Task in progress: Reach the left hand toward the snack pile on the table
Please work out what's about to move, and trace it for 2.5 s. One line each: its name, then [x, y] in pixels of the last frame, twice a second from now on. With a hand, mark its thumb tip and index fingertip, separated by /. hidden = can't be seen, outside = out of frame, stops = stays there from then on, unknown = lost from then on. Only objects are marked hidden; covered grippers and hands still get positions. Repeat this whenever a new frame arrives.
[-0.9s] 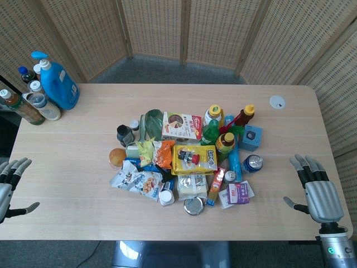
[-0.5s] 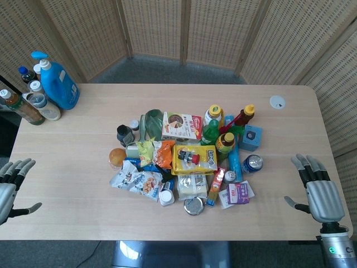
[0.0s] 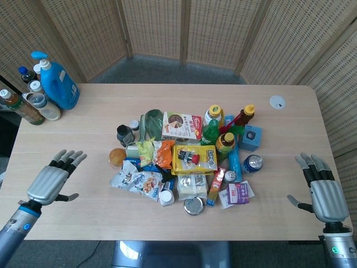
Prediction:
light green snack bag: [146, 152] [146, 152] [146, 152] [143, 153] [135, 161] [136, 160]
left robot hand: [78, 195]/[86, 155] [114, 197]/[132, 162] [125, 197]/[143, 163] [130, 192]/[146, 163] [129, 189]/[135, 175] [128, 186]/[130, 175]
right robot hand: [288, 196]/[296, 157] [290, 195]/[300, 156] [294, 194]/[306, 154] stops

